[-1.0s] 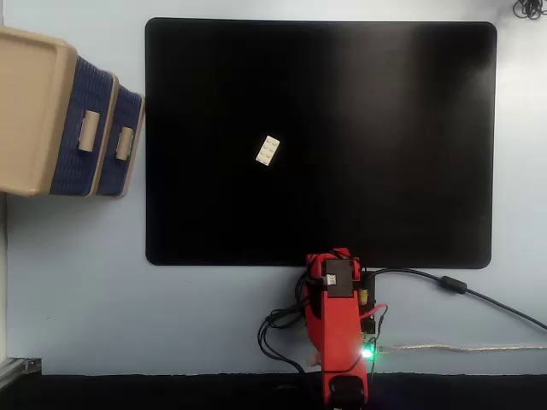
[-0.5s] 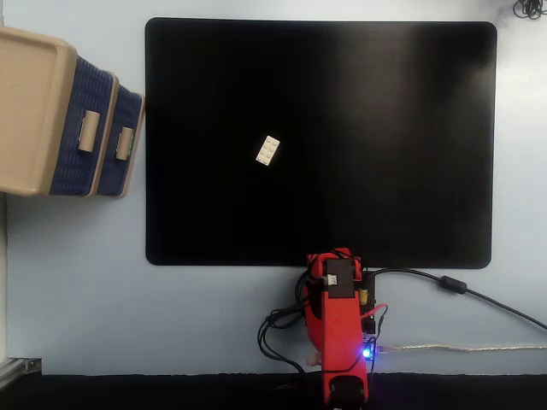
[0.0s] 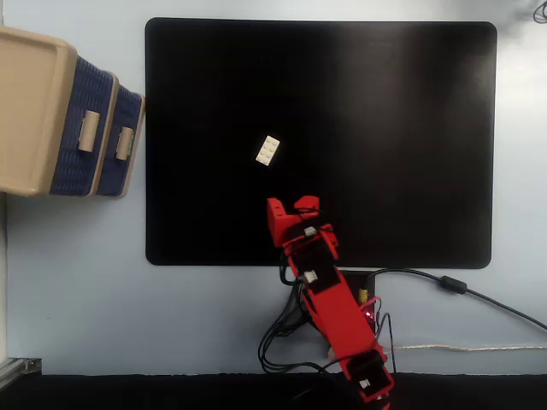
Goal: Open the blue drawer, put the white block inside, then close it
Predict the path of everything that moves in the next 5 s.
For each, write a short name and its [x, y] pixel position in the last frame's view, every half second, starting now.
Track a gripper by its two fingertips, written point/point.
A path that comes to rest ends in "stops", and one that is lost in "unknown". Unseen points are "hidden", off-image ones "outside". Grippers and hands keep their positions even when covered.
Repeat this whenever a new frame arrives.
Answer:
blue drawer with beige handle: [84, 132] [84, 132] [84, 132] [84, 132] [119, 142] [144, 148] [149, 149] stops
white toy block: [268, 150] [268, 150] [268, 150] [268, 150] [268, 150] [268, 150] [268, 150] [268, 150] [267, 149] [262, 140] [236, 134]
gripper: [300, 203]/[277, 205] [192, 169]/[177, 162] [149, 151]/[137, 147] [129, 147]/[120, 144] [142, 154]/[139, 153] [192, 175]/[189, 173] [263, 189]/[244, 178] [280, 163]/[260, 154] [276, 161]/[260, 153] [266, 147]/[259, 144] [160, 155]/[152, 151]

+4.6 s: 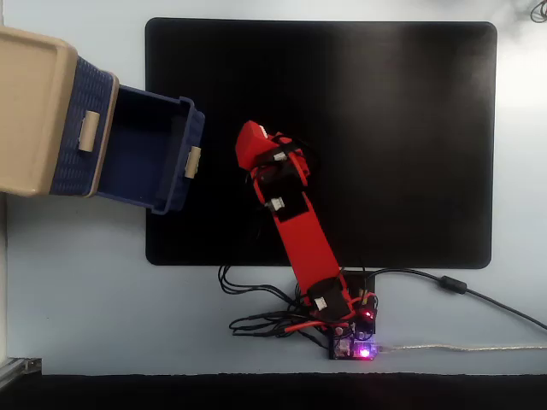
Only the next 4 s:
blue drawer with beige handle: [149, 149] [148, 149] [148, 149] [147, 149] [105, 138] [84, 132] stops
white toy block: [261, 138] [229, 133] [198, 128] [167, 123] hidden hidden hidden hidden hidden
gripper: [259, 140]/[252, 136] [156, 155]/[148, 151] [218, 155]/[196, 144] [227, 161]/[204, 159] [161, 148]/[138, 143] [175, 140]/[151, 130] [329, 187]/[304, 186] [336, 259]/[315, 258] [337, 266]/[315, 265]

